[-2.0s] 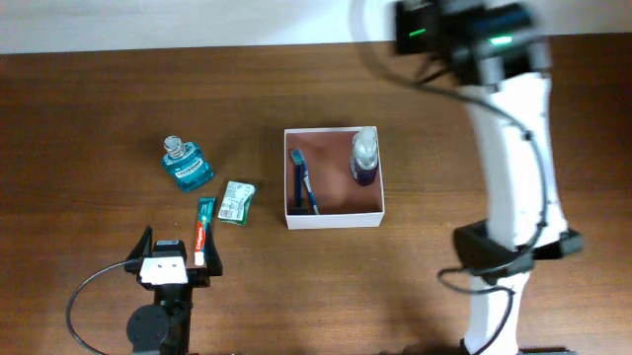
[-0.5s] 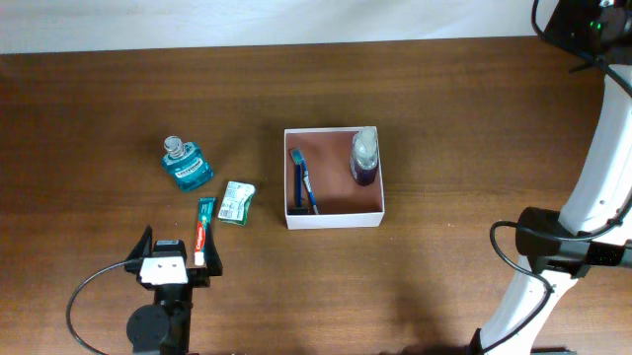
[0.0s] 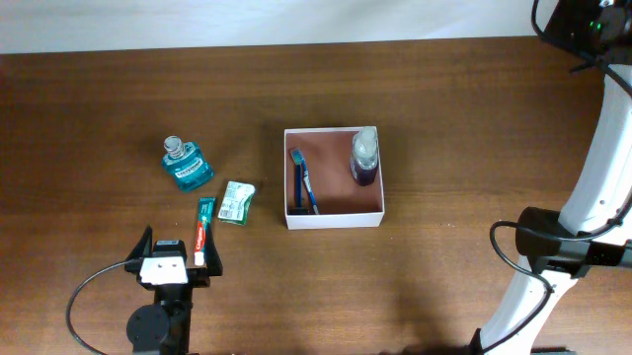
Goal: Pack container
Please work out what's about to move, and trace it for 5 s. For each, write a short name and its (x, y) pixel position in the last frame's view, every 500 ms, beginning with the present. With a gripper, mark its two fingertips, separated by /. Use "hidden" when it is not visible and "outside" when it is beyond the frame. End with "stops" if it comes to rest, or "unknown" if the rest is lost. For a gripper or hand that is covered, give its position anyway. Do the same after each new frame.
teal mouthwash bottle: (187, 165) (187, 165) (187, 165) (187, 165) (187, 165) (187, 165) (187, 165) (187, 165) (186, 165) (186, 158) (189, 122)
robot's left gripper: (152, 228)/(206, 225) (152, 228)/(206, 225) (152, 222)/(208, 221) (152, 201)/(215, 212) (134, 131)/(197, 137) (143, 121)/(188, 123) (165, 132)/(197, 132) (157, 141)/(188, 135) (166, 151)/(186, 144) (169, 149)/(183, 145) (160, 114)/(175, 109)

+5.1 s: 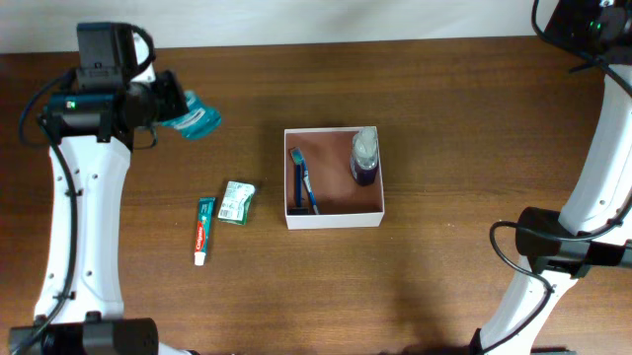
teal mouthwash bottle: (190, 115) (282, 102) (316, 138) (325, 145) (326, 135) (328, 137) (330, 139) (332, 140) (332, 141) (318, 146) (314, 153)
robot's left gripper: (164, 99)/(179, 95) (256, 76)/(272, 76) (312, 109)/(327, 113) (315, 115)/(330, 119) (314, 105)/(328, 108) (320, 109)/(334, 111) (323, 112)/(337, 114) (323, 113)/(343, 116) (327, 114)/(340, 117) (314, 122)/(328, 124) (306, 123)/(321, 126)

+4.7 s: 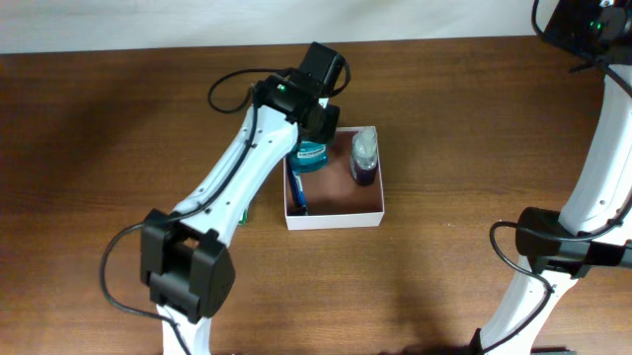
teal mouthwash bottle: (309, 150) (317, 156) (346, 175) (359, 178) (363, 182) (362, 186) (358, 189) (354, 192) (349, 193) (337, 188) (321, 167)
robot's left gripper: (305, 124)/(319, 127) (314, 128)/(328, 131) (343, 147)/(357, 153) (359, 152)/(372, 158) (365, 151)/(378, 158) (363, 158)/(375, 165) (360, 164)/(372, 171) (355, 170)/(368, 177) (351, 173)/(364, 180) (337, 159)/(351, 165) (322, 142)/(336, 146)

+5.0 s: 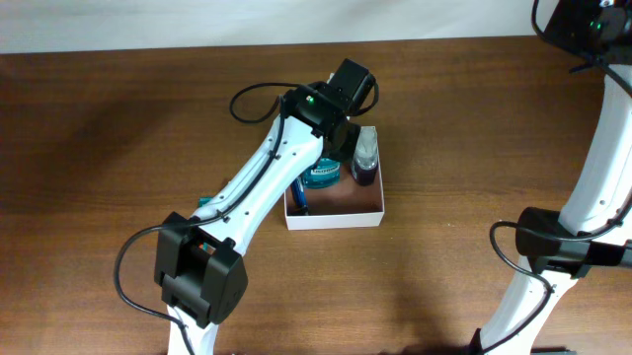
teal mouthwash bottle: (321, 167) (325, 175) (340, 181) (356, 188) (369, 193) stops
robot's left gripper: (322, 142)/(336, 146) (331, 150)/(342, 160) (362, 168)/(365, 182) (372, 171)/(371, 186) (381, 170)/(380, 185) (385, 168)/(384, 182) (386, 175)/(385, 188) (386, 170)/(385, 195) (392, 150)/(393, 186) (337, 106)/(354, 131) (224, 128)/(254, 132)

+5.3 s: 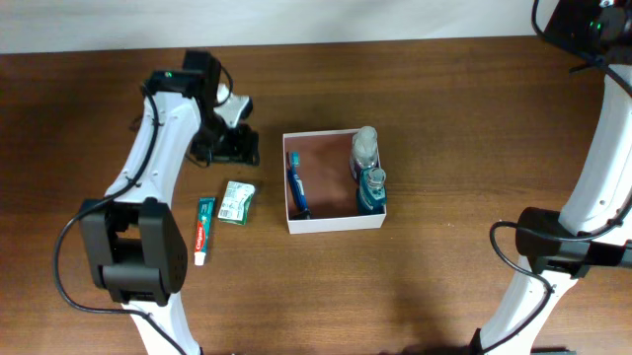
green and white soap packet: (236, 202) (236, 202) (240, 204) (242, 205) (243, 207) (247, 190) (264, 149) (315, 157) (327, 166) (327, 173) (327, 177)
robot's left gripper: (227, 165)/(257, 166) (215, 182)/(246, 183) (221, 201)/(252, 201) (225, 202)/(254, 202) (247, 204)/(260, 205) (236, 193)/(247, 193) (265, 145)/(277, 145) (321, 151)/(334, 152) (323, 161)/(335, 161) (323, 171)/(335, 171) (322, 174)/(334, 174)

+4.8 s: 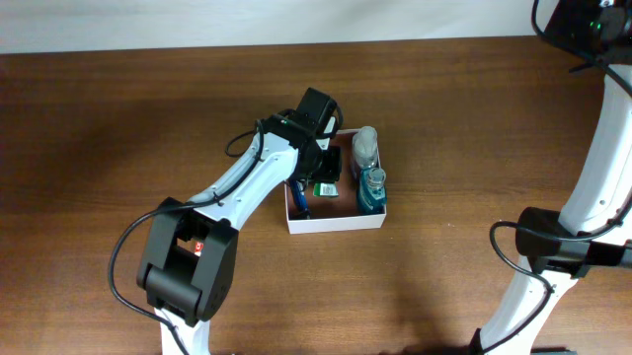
toothpaste tube: (203, 230) (203, 230) (203, 230) (203, 230) (203, 230) (203, 230) (203, 230) (203, 230) (218, 192) (232, 154) (258, 135)
robot's left gripper: (322, 174)/(334, 175) (323, 172)/(334, 173) (319, 171)/(335, 171) (315, 172)/(330, 172) (250, 145)/(267, 142) (192, 195)/(215, 191) (188, 235)/(218, 229) (192, 248)/(221, 243) (204, 246)/(207, 245) (212, 184)/(216, 183) (281, 142)/(284, 142)

